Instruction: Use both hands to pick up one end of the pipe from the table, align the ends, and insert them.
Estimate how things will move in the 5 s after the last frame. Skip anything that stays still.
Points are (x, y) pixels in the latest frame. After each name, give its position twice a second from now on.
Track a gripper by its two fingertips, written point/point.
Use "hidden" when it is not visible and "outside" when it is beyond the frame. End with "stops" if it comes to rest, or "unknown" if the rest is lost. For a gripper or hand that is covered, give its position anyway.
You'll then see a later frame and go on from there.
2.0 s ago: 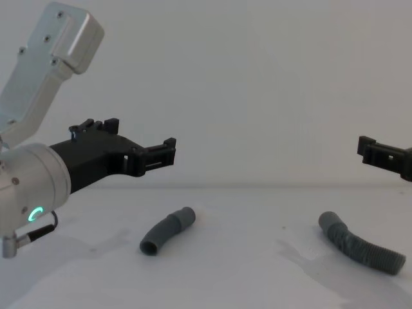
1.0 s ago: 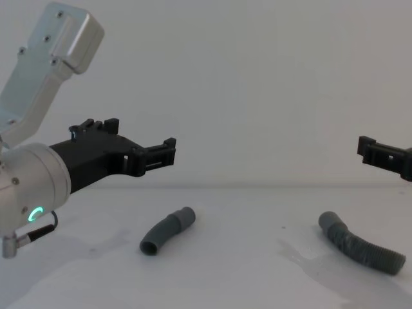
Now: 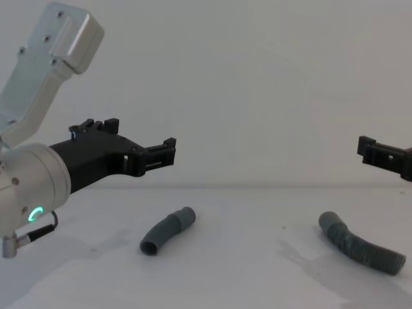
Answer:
robot's left gripper: (118, 124)/(172, 146) (118, 124)/(172, 146) (118, 124)/(172, 146) (119, 122)/(172, 144) (126, 137)/(177, 151) (136, 159)/(184, 169) (134, 177)/(181, 187) (140, 190)/(186, 200) (148, 206)/(193, 216) (151, 216)/(195, 228) (155, 215)/(198, 228)
robot's right gripper: (362, 140)/outside (362, 140)/outside (362, 140)/outside (360, 143)/outside (357, 158)/outside (353, 168)/(408, 153) (346, 178)/(400, 164) (341, 186)/(395, 173) (336, 196)/(390, 182) (329, 204)/(382, 188) (319, 220)/(369, 201)

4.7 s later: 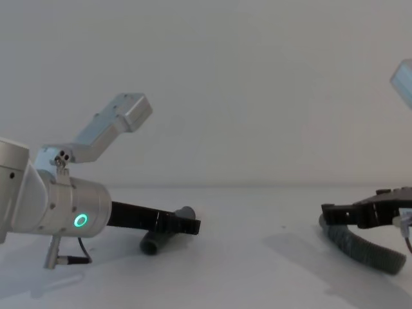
robot's left gripper: (153, 216)/(196, 228) (156, 213)/(198, 226) (156, 212)/(198, 226) (156, 214)/(198, 229) (157, 216)/(199, 231) (163, 217)/(195, 228) (171, 220)/(186, 225) stops
robot's right gripper: (325, 208)/(376, 192) (315, 228)/(365, 209) (310, 237)/(358, 217) (311, 242)/(359, 223) (312, 244)/(360, 226) (319, 242)/(353, 230) (332, 238)/(343, 234) stops

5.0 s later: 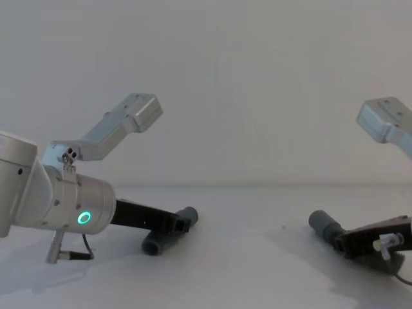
gray hose with white connector: (171, 230) (171, 230) (171, 230) (171, 230) (171, 230) (171, 230) (176, 214) (183, 186) (192, 162) (205, 146) (221, 132)
gray hose with wide cuff: (354, 245) (354, 245) (354, 245) (354, 245) (354, 245) (354, 245) (354, 233) (355, 199) (358, 173) (362, 160) (368, 151)
robot's left gripper: (171, 220)/(186, 225) (171, 220)/(186, 225) (171, 220)/(186, 225) (171, 220)/(186, 225) (171, 220)/(186, 225) (171, 220)/(186, 225) (178, 205)/(192, 211) (188, 174)/(200, 184) (195, 151)/(204, 164) (213, 132)/(218, 149) (235, 123)/(235, 142)
robot's right gripper: (334, 237)/(342, 235) (334, 237)/(342, 235) (334, 237)/(342, 235) (334, 237)/(342, 235) (334, 237)/(342, 235) (334, 237)/(342, 235) (335, 226)/(343, 223) (338, 191)/(346, 187) (341, 160)/(348, 155) (347, 144)/(353, 137) (358, 149)/(362, 141)

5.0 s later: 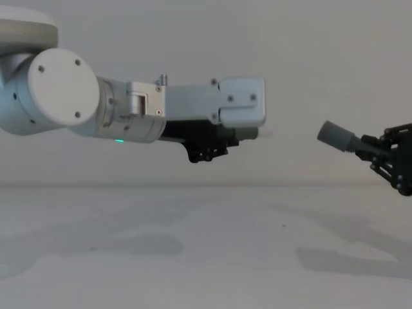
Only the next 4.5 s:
gray hose with white connector: (221, 132) (244, 129) (259, 131) (264, 133) stops
gray hose with wide cuff: (368, 151) (378, 157) (380, 150) (382, 146) (380, 146) (372, 146) (366, 147) (363, 141) stops
robot's left gripper: (235, 123)/(235, 142) (261, 122)/(256, 142) (273, 126)/(266, 147) (277, 128)/(270, 148) stops
robot's right gripper: (358, 149)/(362, 141) (369, 161)/(371, 152) (369, 149)/(371, 140) (373, 147)/(374, 137) (369, 147)/(370, 137) (361, 149)/(362, 139) (356, 150)/(357, 140) (351, 144)/(352, 134) stops

